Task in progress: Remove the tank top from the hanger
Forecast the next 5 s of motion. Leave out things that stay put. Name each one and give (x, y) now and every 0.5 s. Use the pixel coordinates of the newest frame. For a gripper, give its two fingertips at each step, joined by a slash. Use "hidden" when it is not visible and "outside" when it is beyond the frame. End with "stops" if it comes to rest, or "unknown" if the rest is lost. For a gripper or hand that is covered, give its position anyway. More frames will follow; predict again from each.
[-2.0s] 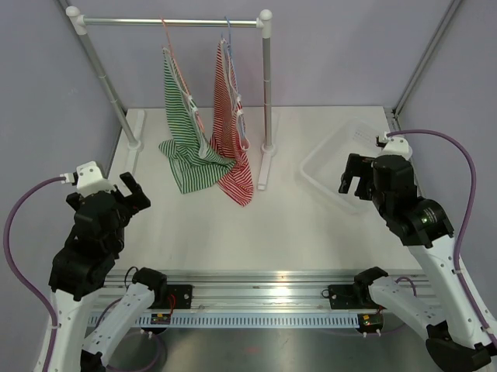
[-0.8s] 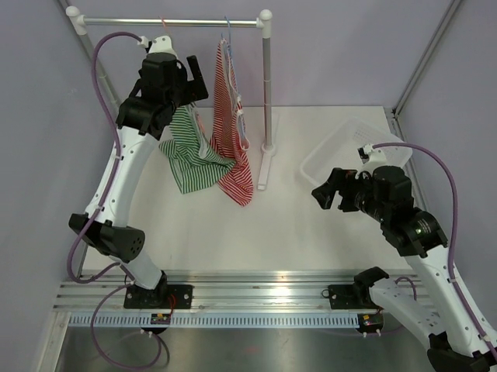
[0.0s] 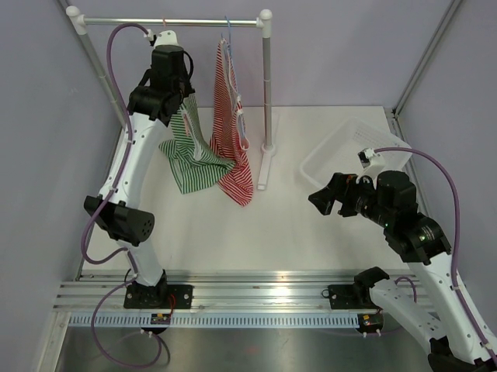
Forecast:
green striped tank top: (190, 138) (185, 128) (173, 142) (186, 196) (208, 208) (208, 205) (208, 205) (210, 203) (212, 201) (209, 201) (223, 212)
pink hanger: (177, 79) (158, 71) (149, 108) (181, 175) (218, 208) (218, 203) (218, 202) (215, 202) (215, 200) (224, 159) (241, 104)
robot's left gripper: (180, 84)/(180, 84) (160, 72)/(161, 72) (144, 107)/(144, 107) (189, 188)/(189, 188) (217, 214)/(217, 214) (220, 207)/(220, 207) (221, 206)/(221, 206) (217, 207)/(217, 207) (214, 208)/(214, 208) (215, 172)/(215, 173) (233, 132)/(233, 132)
robot's right gripper: (310, 196)/(333, 194) (307, 196)/(331, 195) (300, 187)/(322, 184) (273, 189)/(284, 186) (255, 188)/(268, 186) (257, 188)/(270, 188) (262, 190)/(264, 189) (273, 186)/(273, 186) (279, 177)/(279, 177) (276, 176)/(276, 176) (284, 188)/(284, 188)

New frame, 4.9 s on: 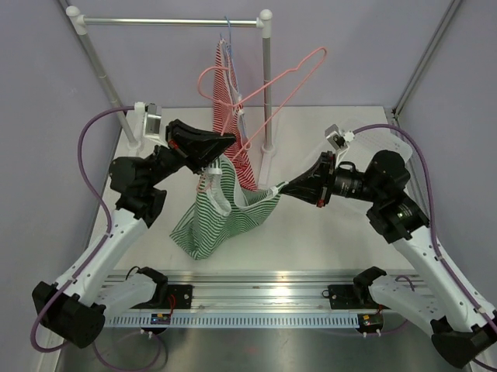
green striped tank top: (222, 211) (227, 224) (234, 229) (233, 232) (233, 232) (233, 232) (233, 232) (233, 232) (235, 233) (262, 207) (345, 156)
pink hanger: (249, 109) (172, 66) (134, 81) (167, 140) (164, 99) (160, 73) (166, 77) (170, 77) (172, 77) (173, 75) (177, 74)
robot's left gripper: (234, 135)/(234, 136) (191, 104)/(191, 104) (152, 115)/(153, 115) (172, 145)/(172, 145) (165, 104)/(165, 104) (161, 80)/(162, 80) (163, 77)/(166, 76) (144, 99)/(171, 89) (122, 142)/(153, 134) (135, 167)/(164, 159) (134, 166)/(163, 158)
robot's right gripper: (281, 188)/(281, 188) (288, 217)/(288, 217) (293, 200)/(293, 200) (240, 210)/(262, 203) (268, 196)/(295, 192) (260, 213)/(283, 204) (238, 233)/(259, 219) (231, 236)/(252, 220) (244, 233)/(244, 233) (274, 186)/(274, 186) (365, 131)/(365, 131)

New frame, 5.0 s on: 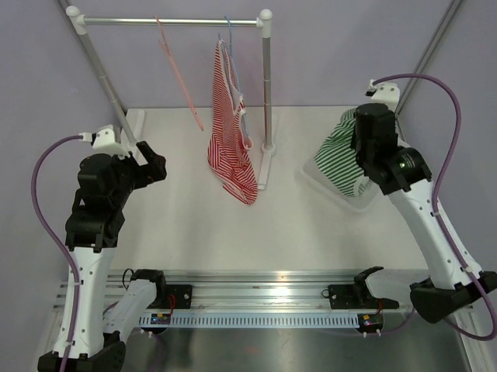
green striped tank top: (347, 155) (346, 162) (346, 167) stops
red striped tank top: (231, 134) (231, 134) (231, 134) (231, 134) (231, 134) (231, 134) (231, 134) (231, 134) (226, 129) (220, 160) (219, 185)
blue hanger: (235, 81) (235, 81) (235, 81) (235, 81) (235, 81) (235, 81) (235, 81) (230, 79) (212, 75) (205, 124) (207, 165)
robot's left gripper: (134, 166)/(163, 158) (138, 149)/(167, 144) (169, 129)/(200, 129) (203, 97)/(237, 98) (206, 100)/(239, 103) (214, 76)/(249, 77) (231, 81)/(252, 84) (230, 79)/(230, 79) (212, 63)/(212, 63) (204, 129)/(204, 129) (208, 176)/(208, 176)
robot's right gripper: (365, 131)/(365, 131) (358, 139)/(358, 139) (349, 141)/(375, 151) (326, 150)/(348, 156) (336, 170)/(361, 176) (333, 175)/(358, 183) (330, 172)/(354, 177) (326, 172)/(349, 177) (322, 164)/(343, 167) (273, 154)/(288, 153) (242, 139)/(257, 134)

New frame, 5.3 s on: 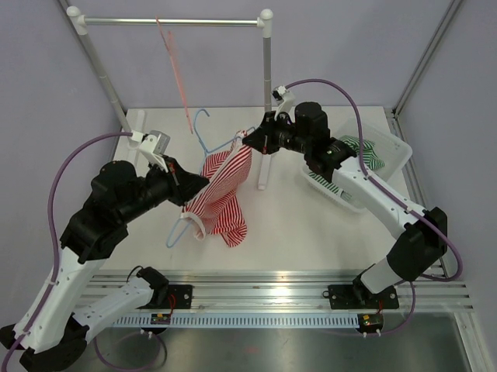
red striped tank top: (220, 191) (224, 188) (224, 197) (227, 202) (236, 219) (241, 227) stops
blue hanger: (207, 177) (201, 178) (220, 134) (218, 89) (186, 65) (169, 102) (175, 94) (185, 72) (190, 77) stops
robot's left gripper: (208, 179)/(208, 179) (197, 188)/(197, 188) (211, 159)/(212, 159) (229, 118)/(229, 118) (193, 92)/(193, 92) (170, 126)/(171, 126) (192, 110)/(193, 110) (189, 75)/(189, 75) (186, 82)/(194, 81) (152, 95)/(183, 92) (131, 174)/(161, 172)
robot's right gripper: (244, 140)/(245, 140) (267, 130)/(267, 130) (260, 158)/(260, 158) (274, 184)/(274, 184) (291, 224)/(291, 224) (272, 206)/(290, 202) (271, 194)/(290, 187) (273, 201)/(291, 194) (264, 209)/(281, 202) (237, 209)/(259, 199) (226, 209)/(248, 198)

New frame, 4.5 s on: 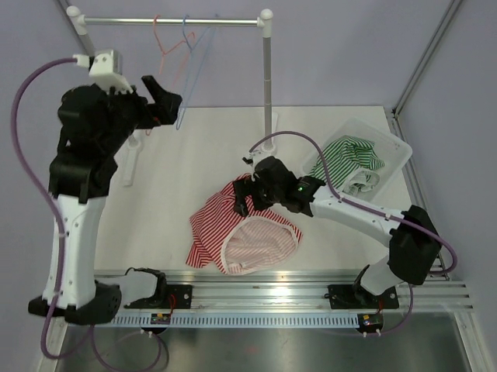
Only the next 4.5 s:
red striped tank top: (241, 228) (241, 228) (243, 234) (268, 206) (342, 140) (346, 154) (347, 167) stops
robot's left gripper: (148, 99)/(179, 96) (132, 177)/(162, 174) (136, 196)/(165, 190) (137, 195)/(166, 191) (137, 195)/(167, 191) (139, 195)/(168, 192) (139, 196)/(169, 192) (118, 200)/(149, 191) (104, 203)/(139, 195) (101, 216)/(136, 210)
robot's right gripper: (235, 209)/(258, 199) (226, 210)/(249, 199) (232, 218)/(236, 215) (249, 190)/(249, 190) (354, 110)/(354, 110) (348, 151)/(348, 151) (346, 172)/(348, 173) (353, 126)/(378, 141) (351, 173)/(383, 177) (358, 196)/(391, 199)

